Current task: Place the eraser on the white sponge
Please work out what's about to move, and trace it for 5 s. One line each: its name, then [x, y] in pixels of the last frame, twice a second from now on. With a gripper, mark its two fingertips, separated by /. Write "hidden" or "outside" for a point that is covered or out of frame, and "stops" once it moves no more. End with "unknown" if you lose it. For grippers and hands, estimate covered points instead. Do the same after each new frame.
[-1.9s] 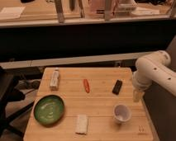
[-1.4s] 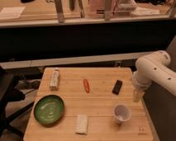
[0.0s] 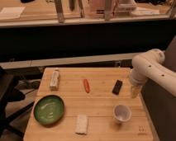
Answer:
robot's right gripper: [133, 98]/[127, 79] [132, 95]/[125, 77] [130, 93]/[123, 75] [130, 91]/[122, 75] [129, 90]/[121, 74] [129, 89]/[120, 74] [129, 88]/[118, 75] [128, 89]/[117, 76] [127, 90]/[115, 78] [126, 91]/[114, 80] [125, 92]/[113, 81]

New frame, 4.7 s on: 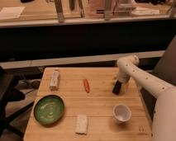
black eraser: [117, 87] [117, 87] [117, 87] [116, 87] [115, 87] [112, 89] [109, 90] [106, 92] [101, 96] [98, 100] [95, 103]
robot's right gripper: [125, 92]/[114, 80] [124, 92]/[113, 82] [120, 89]/[116, 86] [119, 87]/[117, 86] [118, 87]/[116, 86] [115, 88]/[114, 87] [112, 90]/[110, 88] [108, 91]/[107, 90] [104, 94]/[102, 93] [100, 97]/[99, 96] [97, 100]/[95, 99]

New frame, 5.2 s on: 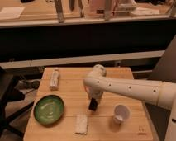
black eraser: [93, 104] [90, 109] [88, 112] [86, 114] [85, 115] [84, 116] [84, 117] [84, 118] [85, 118] stops
robot's right gripper: [96, 102]/[94, 101] [92, 106]/[90, 105] [89, 109]/[86, 108] [87, 110]/[84, 110] [86, 111]/[84, 111] [85, 112]/[83, 112] [85, 113]/[83, 113] [86, 113]/[83, 113] [86, 114]/[84, 114] [87, 115]/[82, 114] [88, 116]/[81, 115]

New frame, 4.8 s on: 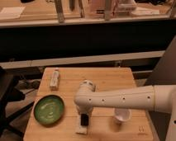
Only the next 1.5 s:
robot's right gripper: [87, 115]/[82, 115] [89, 116]/[80, 115] [90, 116]/[79, 115] [91, 117]/[78, 116]

